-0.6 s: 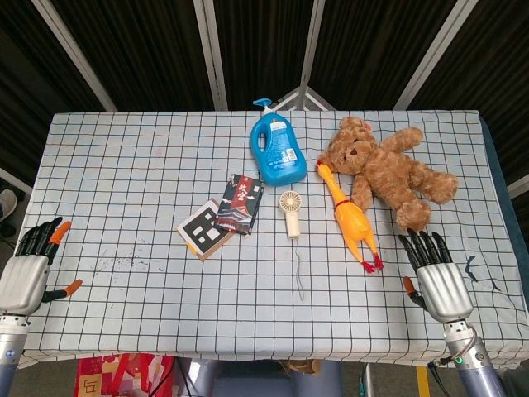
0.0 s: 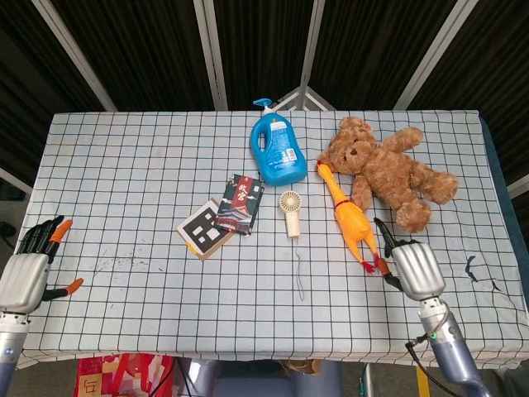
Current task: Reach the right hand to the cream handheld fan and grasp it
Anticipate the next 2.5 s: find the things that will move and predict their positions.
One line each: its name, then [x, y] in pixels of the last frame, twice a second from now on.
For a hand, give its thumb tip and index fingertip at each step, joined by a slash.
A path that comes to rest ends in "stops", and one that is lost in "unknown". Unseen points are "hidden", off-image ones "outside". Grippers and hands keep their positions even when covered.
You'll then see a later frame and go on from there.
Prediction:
right robot hand: [379, 260]/[375, 219] [326, 242]/[315, 215] [306, 241]/[295, 215] [304, 240]/[293, 213] stops

